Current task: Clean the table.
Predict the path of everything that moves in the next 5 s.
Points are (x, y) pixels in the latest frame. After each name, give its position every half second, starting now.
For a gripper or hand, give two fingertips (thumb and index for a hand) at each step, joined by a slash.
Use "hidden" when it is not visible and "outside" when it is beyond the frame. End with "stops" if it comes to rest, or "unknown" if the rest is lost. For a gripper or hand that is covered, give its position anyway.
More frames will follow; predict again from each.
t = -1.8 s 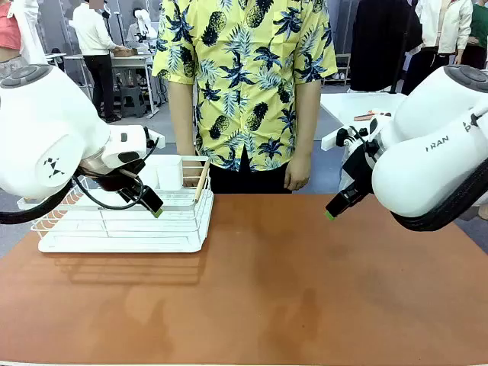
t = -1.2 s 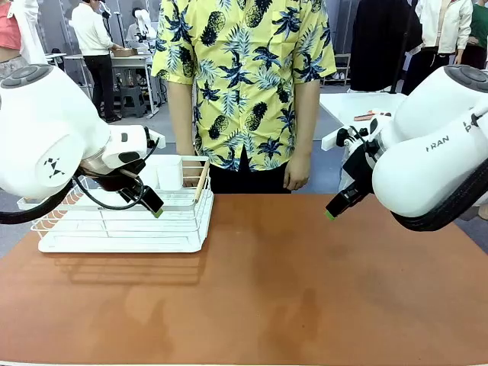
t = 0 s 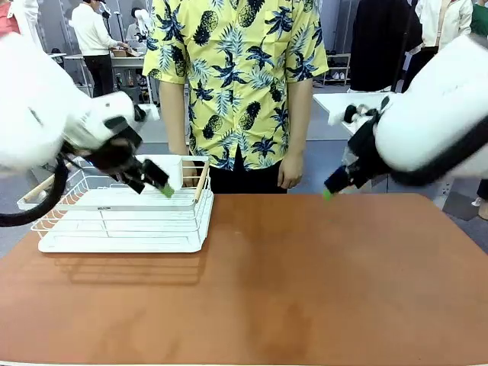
pink lint roller: (373, 114) (373, 114) (373, 114) (373, 114) (373, 114) (373, 114) (373, 114) (373, 114) (373, 114) (378, 105) (369, 91)
hand on the left: (195, 179)/(191, 188) (196, 180)/(191, 188) (197, 180)/(192, 188) (198, 180)/(193, 188) (200, 179)/(195, 188) (205, 180)/(200, 189) (223, 185)/(217, 194) (240, 190)/(234, 199) (265, 184)/(259, 191) (281, 173)/(274, 179) (271, 164)/(267, 171)
hand on the right: (279, 185)/(284, 188) (280, 185)/(286, 188) (282, 184)/(287, 188) (284, 183)/(290, 187) (284, 182)/(289, 186) (289, 176)/(294, 179) (308, 153)/(314, 153) (327, 129)/(333, 127) (347, 118)/(357, 115) (368, 107)/(374, 109) (359, 95)/(365, 100)
robot's left gripper: (178, 196)/(152, 189) (103, 118)/(104, 150) (4, 122)/(15, 166) outside outside outside stops
robot's right gripper: (356, 186)/(327, 196) (395, 149)/(381, 123) (462, 144)/(465, 97) outside outside outside outside stops

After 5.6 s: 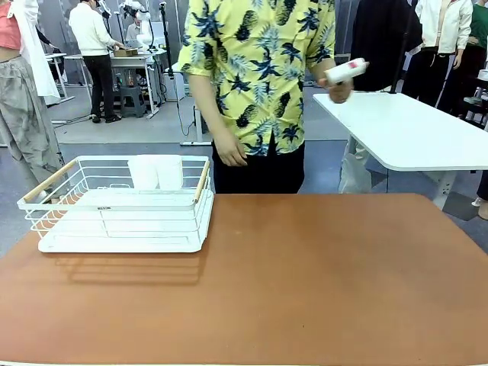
pink lint roller: (343, 76) (296, 89) (250, 102) (243, 106) (278, 109) (347, 123) (416, 136) (411, 136) (406, 136) (402, 137) (402, 138)
hand on the left: (246, 157)/(246, 165) (245, 130)/(244, 140) (244, 102)/(241, 115) (249, 98)/(246, 109) (254, 110)/(252, 118) (229, 142)/(225, 150) (204, 175)/(198, 181) (203, 176)/(198, 184) (202, 178)/(196, 186) (196, 179)/(191, 187) (195, 179)/(190, 188)
hand on the right: (323, 82)/(337, 88) (292, 86)/(300, 93) (261, 89)/(262, 98) (255, 97)/(248, 109) (285, 106)/(269, 118) (348, 117)/(334, 135) (411, 128)/(400, 151) (406, 128)/(395, 150) (402, 129)/(390, 151) stops
robot's right gripper: outside outside outside outside outside outside outside outside outside/(471, 86) (465, 144)/(448, 99) (451, 145)/(437, 100)

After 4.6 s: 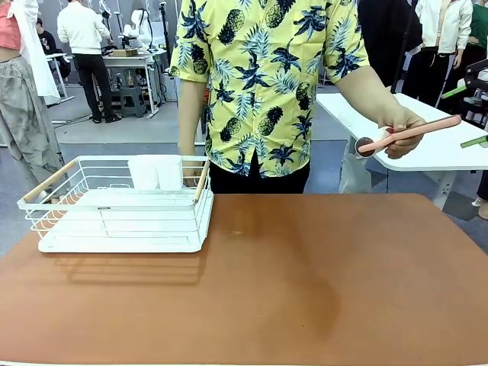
white wire dish rack: (117, 204) (117, 204) (117, 204) (117, 204) (117, 204) (117, 204) (117, 204) (117, 204) (117, 204) (117, 204) (126, 193)
hand on the left: (195, 179)/(190, 188) (195, 179)/(190, 188) (195, 179)/(190, 188) (195, 179)/(190, 188) (195, 179)/(190, 188) (195, 179)/(190, 188) (195, 179)/(190, 188) (195, 179)/(190, 188) (169, 180)/(163, 188) (112, 183)/(104, 193) (92, 175)/(81, 189)
hand on the right: (399, 130)/(387, 152) (399, 130)/(387, 153) (400, 133)/(387, 154) (400, 135)/(388, 156) (401, 134)/(389, 156) (390, 139)/(379, 159) (329, 168)/(329, 177) (302, 188)/(307, 191) (284, 187)/(287, 191) (236, 184)/(240, 197) (217, 175)/(224, 201)
robot's right gripper: (463, 144)/(446, 99) (447, 145)/(434, 101) (437, 151)/(423, 108) (427, 143)/(420, 121) (422, 135)/(421, 133) (424, 137)/(422, 128) stops

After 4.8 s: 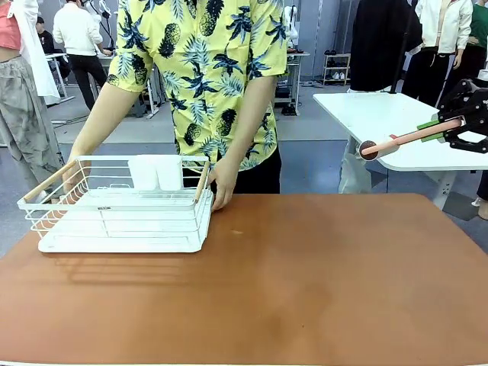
white wire dish rack: (117, 204) (139, 176) (195, 143) (235, 127) (235, 121) (217, 114) (208, 111) (229, 109) (234, 108) stops
pink lint roller: (404, 142) (404, 142) (404, 142) (404, 142) (404, 142) (403, 140) (382, 146) (347, 165) (340, 174) (318, 183) (275, 197)
hand on the left: (82, 187)/(72, 200) (107, 158)/(95, 173) (149, 131)/(137, 148) (177, 118)/(167, 134) (180, 111)/(171, 125) (170, 101)/(162, 116) (163, 96)/(157, 113) (176, 97)/(170, 115) (183, 97)/(176, 116) stops
hand on the right: (208, 184)/(213, 210) (229, 163)/(239, 187) (274, 133)/(285, 151) (303, 118)/(313, 132) (297, 114)/(305, 126) (275, 108)/(281, 122) (262, 104)/(267, 120) (276, 100)/(283, 114) (282, 100)/(289, 113) stops
robot's right gripper: (424, 138)/(421, 129) (424, 138)/(421, 129) (424, 138)/(421, 129) (424, 138)/(421, 129) (424, 138)/(421, 129) (424, 138)/(421, 128) (417, 130)/(411, 122) (359, 157)/(354, 151) (358, 161)/(353, 155) (351, 165)/(347, 159) (279, 192)/(274, 187)

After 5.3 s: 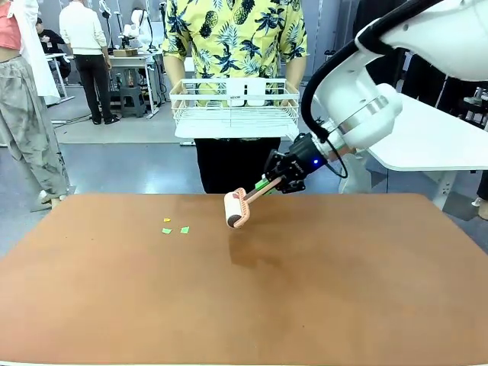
white wire dish rack: (236, 108) (236, 109) (237, 110) (239, 111) (239, 111) (239, 112) (236, 112) (232, 113) (228, 114) (224, 115) (221, 115)
pink lint roller: (247, 204) (229, 216) (223, 217) (214, 221) (196, 221) (172, 222) (156, 224) (184, 205) (223, 180) (276, 167) (351, 172)
green paper scrap: (185, 230) (185, 230) (185, 230) (185, 230) hidden (155, 217) hidden hidden hidden hidden hidden
green paper scrap: (167, 231) (167, 231) (167, 231) (167, 231) (167, 231) hidden (143, 222) (174, 204) (212, 181) (266, 171) (344, 180)
hand on the left: (185, 98)/(178, 115) (186, 98)/(179, 115) (187, 97)/(179, 116) (188, 96)/(181, 115) (189, 95)/(181, 115) (189, 95)/(181, 114) (187, 95)/(179, 114) (184, 96)/(175, 115) (179, 98)/(171, 116) (175, 99)/(167, 117) (170, 100)/(162, 119)
hand on the right: (284, 101)/(291, 114) (285, 101)/(291, 114) (286, 102)/(292, 115) (287, 103)/(293, 116) (287, 103)/(293, 116) (286, 104)/(292, 117) (284, 104)/(290, 117) (282, 102)/(288, 116) (279, 100)/(285, 115) (276, 99)/(282, 114) (272, 98)/(278, 114)
robot's right gripper: (264, 194)/(259, 189) (242, 209)/(237, 204) (239, 208)/(234, 203) (232, 213)/(227, 207) (214, 214)/(210, 209) (190, 217)/(185, 212) (172, 220)/(167, 215) (168, 203)/(164, 198) (201, 159)/(196, 153) (288, 152)/(281, 147) (367, 151)/(358, 150)

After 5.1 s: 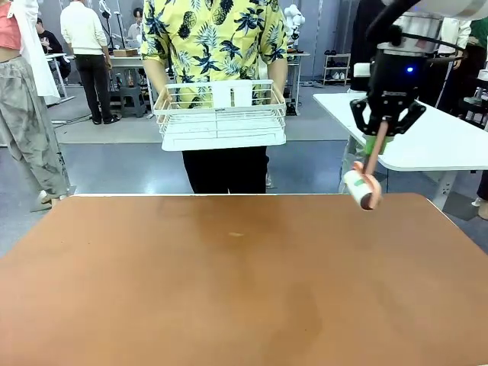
white wire dish rack: (220, 115) (216, 116) (214, 120) (223, 136) (229, 172) (234, 213) stops
pink lint roller: (366, 173) (395, 184) (394, 184) (394, 185) (394, 185) (394, 185) (394, 185) (394, 185) (393, 183) (390, 180) (389, 178)
green paper scrap: (359, 182) (387, 193) (387, 194) (387, 194) (387, 194) (387, 194) (387, 194) (387, 194) (387, 194) hidden hidden
hand on the left: (169, 101)/(161, 119) (163, 101)/(156, 121) (161, 105)/(153, 125) (170, 119)/(160, 137) (171, 145)/(159, 162) (169, 175)/(156, 190) (178, 174)/(168, 186) (197, 178)/(191, 187) (201, 180)/(196, 191) (192, 183)/(186, 193) (186, 185)/(181, 194)
hand on the right: (271, 98)/(277, 114) (268, 99)/(273, 115) (266, 104)/(272, 120) (278, 119)/(285, 135) (295, 149)/(304, 165) (311, 182)/(323, 198) (311, 181)/(318, 194) (296, 183)/(299, 191) (279, 183)/(284, 192) (265, 179)/(269, 189) (256, 176)/(260, 187)
robot's right gripper: (378, 152)/(369, 152) (409, 163)/(398, 162) (408, 164)/(397, 164) (408, 164)/(397, 164) (408, 164)/(397, 164) (408, 164)/(397, 164) (408, 164)/(397, 164) (408, 164)/(397, 164) (408, 164)/(397, 164) (413, 166)/(402, 164) (392, 161)/(387, 155)

